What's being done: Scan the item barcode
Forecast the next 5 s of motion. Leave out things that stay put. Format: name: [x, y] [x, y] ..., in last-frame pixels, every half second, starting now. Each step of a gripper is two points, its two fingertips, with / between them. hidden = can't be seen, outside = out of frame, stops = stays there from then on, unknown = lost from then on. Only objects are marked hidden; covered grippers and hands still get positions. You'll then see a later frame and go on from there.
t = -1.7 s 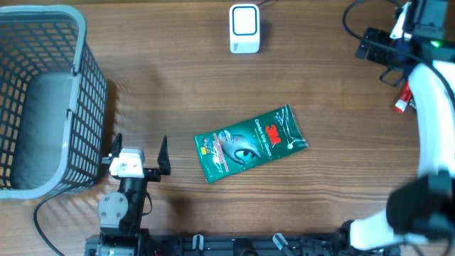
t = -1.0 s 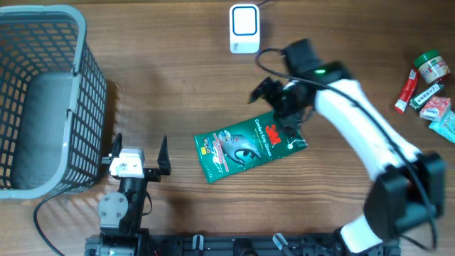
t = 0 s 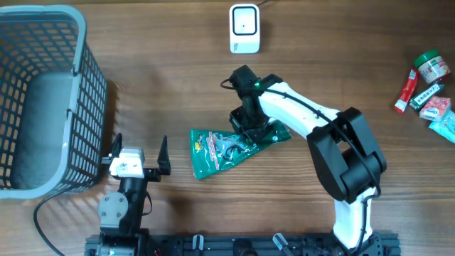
green 3M gloves packet: [240, 144] [247, 101] [240, 103] [218, 103] [224, 124] [223, 121] [254, 123] [284, 130] [296, 133] stops
robot's right gripper: [242, 137]/[242, 138] [256, 80]/[257, 81] [236, 94]/[237, 94] [212, 114]/[212, 113] [219, 137]/[218, 135] [219, 135]/[218, 133] [248, 108]/[248, 108] [276, 112]/[298, 117] [272, 110]/[299, 120] [265, 135]/[289, 148] [264, 132]/[289, 147]

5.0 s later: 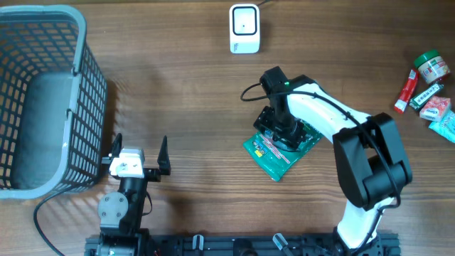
green 3M gloves packet: [296, 132] [297, 132] [293, 132] [284, 123] [284, 123] [281, 123] [292, 130] [292, 130] [292, 131] [278, 124] [255, 113]
robot's right gripper: [264, 132]/[289, 147] [271, 116]/[297, 133] [285, 125]/[293, 131] [267, 115]/[292, 130] [269, 115]/[288, 125] [266, 114]/[284, 124] [267, 108]/[297, 119] [269, 118]/[285, 124] [269, 121]/[296, 130] [278, 126]/[285, 129] [261, 120]/[262, 120]

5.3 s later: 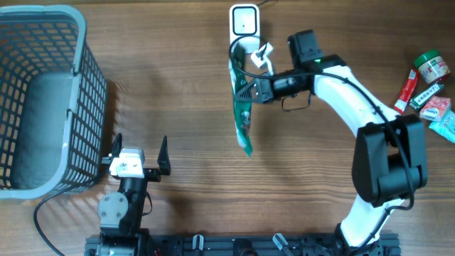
green 3M gloves packet: [242, 98] [240, 93] [239, 90] [252, 77] [283, 69] [315, 60] [308, 64] [302, 67] [304, 96] [315, 127] [320, 134]
robot's right gripper: [236, 96]/[236, 96] [232, 79]/[232, 79] [233, 84]/[233, 85] [243, 77]/[243, 78] [243, 72]/[243, 72] [313, 58]/[313, 58] [310, 55]/[310, 54] [299, 57]/[299, 57] [303, 89]/[303, 90] [298, 105]/[327, 124] [318, 129]/[350, 146]

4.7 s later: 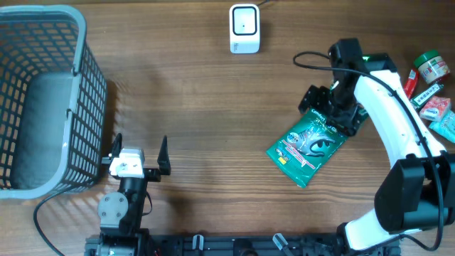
green 3M gloves packet: [320, 135] [320, 133] [320, 134] [313, 143] [289, 124] [289, 107] [288, 90] [287, 75] [280, 76] [283, 66] [273, 28]
robot's right gripper: [305, 115]/[337, 132] [323, 126]/[351, 146] [332, 127]/[333, 128] [322, 146]/[323, 147] [293, 131]/[294, 133] [279, 110]/[279, 112] [274, 101]/[274, 102] [270, 82]/[270, 84] [267, 72]/[267, 73] [298, 66]/[298, 68] [287, 29]/[287, 30]

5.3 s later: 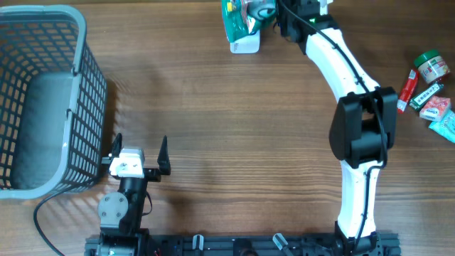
green 3M gloves packet: [269, 6] [269, 13] [343, 41] [377, 64] [380, 72] [377, 73] stops
robot's right gripper: [281, 5]/[281, 6] [283, 18]/[283, 20] [363, 32]/[364, 33] [408, 55]/[426, 66] outside outside [454, 157]/outside outside outside outside [416, 148]/[429, 165]

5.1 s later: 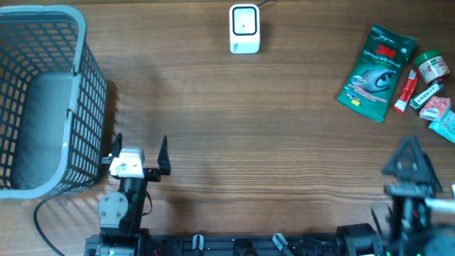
robot's right gripper: [408, 128]/[420, 145] [368, 119]/[381, 134] [360, 123]/[374, 141] [372, 123]/[373, 139] [392, 128]/[359, 135] [384, 126]/[358, 138] [382, 126]/[359, 139] [387, 128]/[356, 138] [375, 125]/[392, 144] [377, 129]/[411, 151] [379, 130]/[414, 153]

